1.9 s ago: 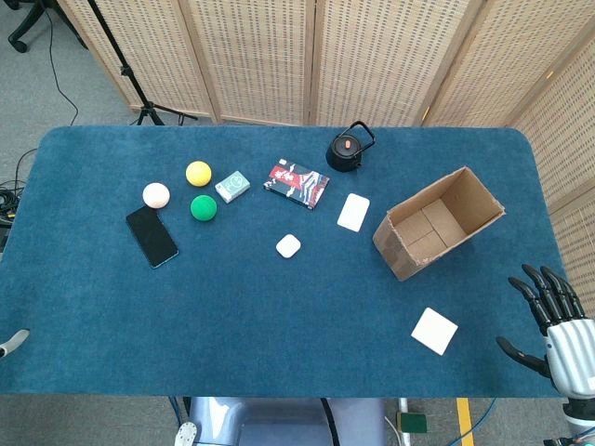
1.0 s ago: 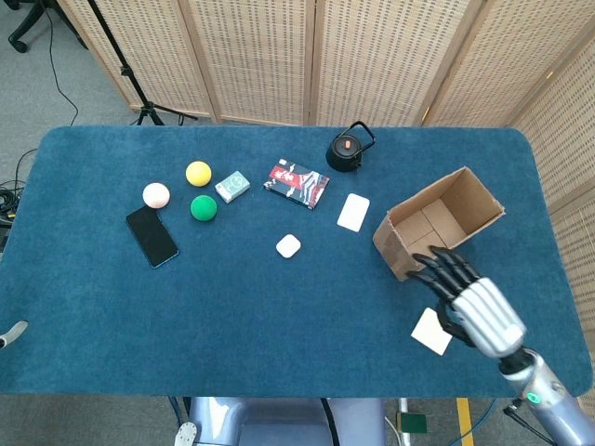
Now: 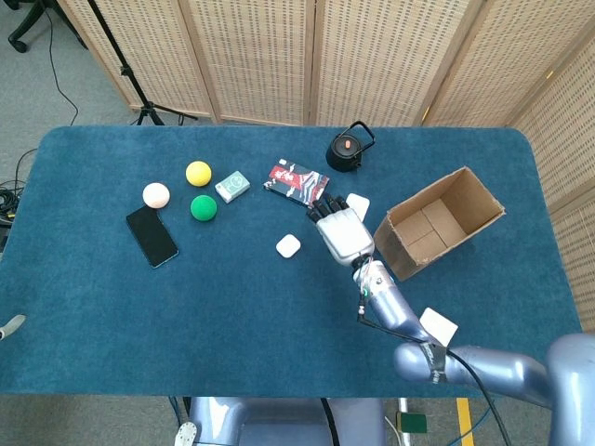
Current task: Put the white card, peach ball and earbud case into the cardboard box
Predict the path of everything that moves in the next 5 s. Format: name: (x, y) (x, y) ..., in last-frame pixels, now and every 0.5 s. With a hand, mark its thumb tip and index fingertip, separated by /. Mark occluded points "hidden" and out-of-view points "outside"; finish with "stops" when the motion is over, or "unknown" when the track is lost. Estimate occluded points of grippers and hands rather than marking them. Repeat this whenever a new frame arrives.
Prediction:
white card: (353, 212) (353, 212) (353, 212) (353, 212) (352, 215) (344, 230) (340, 239) (340, 239) (337, 239) (337, 241) (333, 254)
right robot hand: (333, 243)/(309, 213) (342, 232)/(331, 203) (344, 229)/(336, 204) (346, 228)/(339, 205) (342, 235)/(336, 211) (330, 259)/(318, 239) (322, 274)/(308, 256) (338, 255)/(326, 233) (351, 260)/(339, 239) (346, 271)/(334, 251) (342, 289)/(330, 269)

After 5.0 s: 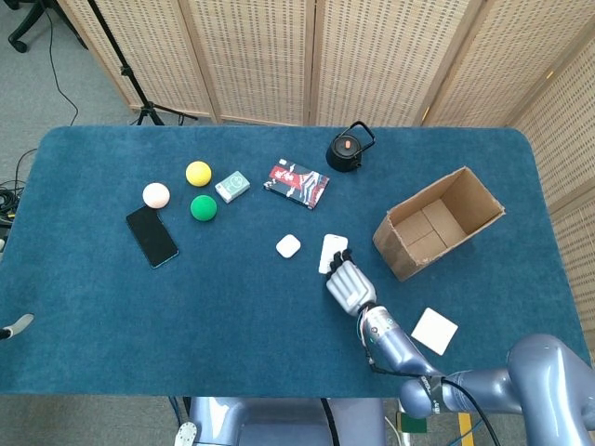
white card: (333, 255) (329, 270) (326, 278) (326, 278) (326, 278) (326, 278) (326, 278) (327, 279) (321, 282) (321, 260) (362, 207)
right robot hand: (342, 290)/(330, 270) (335, 302)/(320, 283) (332, 302)/(313, 278) (333, 294)/(310, 264) (333, 296)/(308, 258) (335, 297)/(311, 252) (336, 297)/(316, 255) (336, 299)/(316, 258) (333, 304)/(311, 260) (333, 287)/(311, 235) (370, 239)/(359, 177)

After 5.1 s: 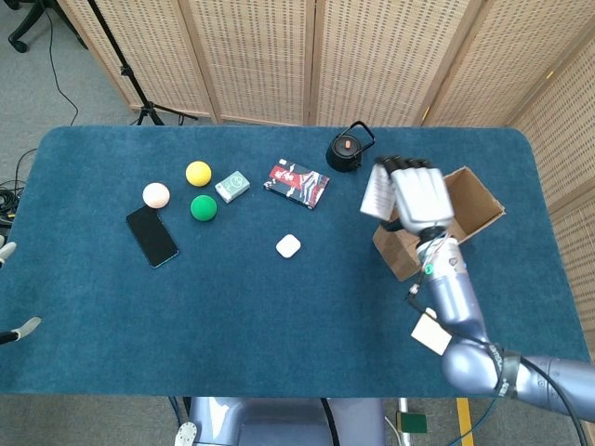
white card: (379, 192) (425, 201) (414, 211) (416, 244) stops
left robot hand: (39, 320)/(14, 244) (41, 320)/(16, 245) (38, 320)/(13, 244) (38, 319)/(12, 244) (39, 314)/(15, 240) (48, 287)/(28, 212) (92, 241)/(91, 170) (126, 222)/(127, 160) (145, 219)/(145, 164) (157, 218)/(159, 173) (160, 213)/(165, 186)
right robot hand: (385, 225)/(378, 161) (425, 230)/(431, 173) (420, 233)/(429, 167) (420, 229)/(425, 160) (422, 228)/(419, 154) (483, 289)/(484, 226) (506, 308)/(524, 247) (512, 302)/(532, 240) (514, 299)/(535, 236) stops

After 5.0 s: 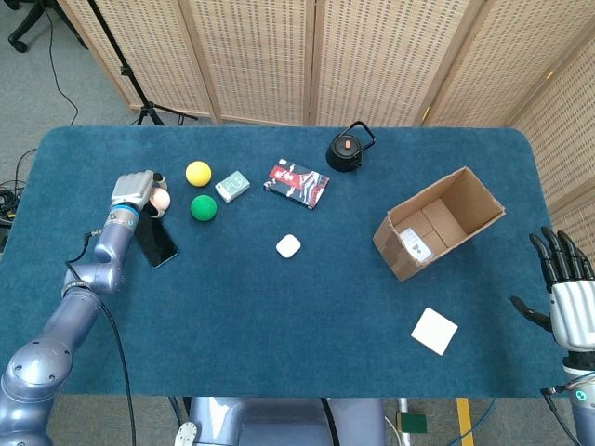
peach ball: (157, 199) (158, 190) (186, 193) (260, 258) (310, 291) hidden (310, 294) (314, 299) stops
left robot hand: (160, 214)/(165, 187) (162, 204)/(165, 177) (187, 209)/(198, 181) (250, 273)/(279, 251) (304, 303)/(331, 289) (285, 299)/(324, 273) (219, 269)/(254, 218) (81, 266)/(65, 193) (45, 286)/(11, 212) (45, 286)/(13, 211) (47, 285)/(16, 210)
right robot hand: (512, 298)/(532, 235) (512, 298)/(532, 235) (512, 300)/(533, 236) (518, 301)/(542, 237) (524, 300)/(549, 235) (524, 300)/(549, 235) (520, 303)/(542, 239) (494, 313)/(498, 251) (418, 319)/(388, 268) (338, 309)/(312, 280) (322, 311)/(297, 285)

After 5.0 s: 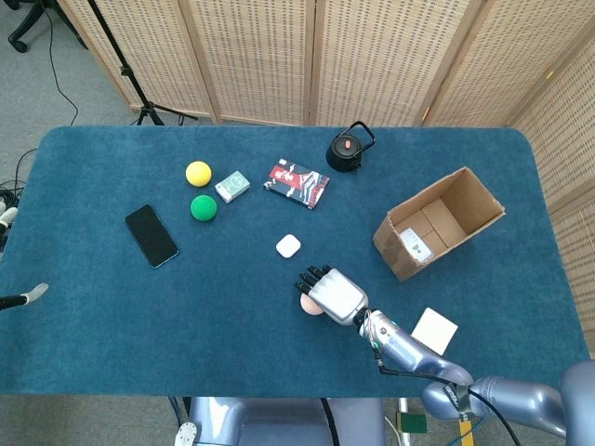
peach ball: (314, 300) (313, 303) (324, 245) (413, 189) (436, 206) (423, 245) (443, 232) (436, 236) (433, 227) (429, 230) (429, 230)
left robot hand: (47, 285)/(16, 210) (48, 284)/(18, 209) (49, 285)/(20, 210) (54, 286)/(27, 211) (56, 285)/(29, 211) (57, 286)/(31, 212) (58, 286)/(33, 212) (53, 284)/(27, 210) stops
right robot hand: (322, 311)/(297, 285) (322, 315)/(295, 291) (338, 264)/(312, 232) (414, 209)/(405, 171) (437, 225)/(429, 188) (427, 227)/(412, 166) (345, 244)/(318, 196) (324, 254)/(301, 214) (310, 256)/(288, 226) (302, 255)/(283, 226) (299, 255)/(281, 229)

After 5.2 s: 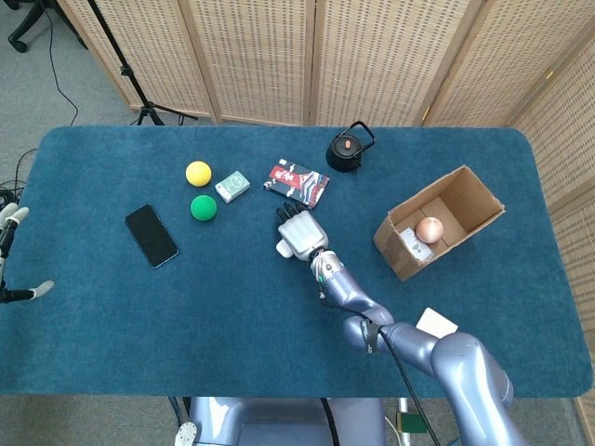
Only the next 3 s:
white earbud case: (288, 245) (284, 247) (281, 229) (354, 190) (418, 185) (431, 200) (420, 219)
left robot hand: (52, 282)/(27, 209) (52, 282)/(27, 209) (54, 285)/(30, 211) (59, 287)/(39, 214) (65, 290)/(47, 215) (64, 290)/(44, 216) (62, 291)/(42, 217)
right robot hand: (297, 255)/(281, 230) (295, 256)/(278, 233) (296, 241)/(276, 212) (368, 207)/(353, 171) (431, 202)/(420, 166) (442, 214)/(433, 181) (448, 218)/(439, 169)

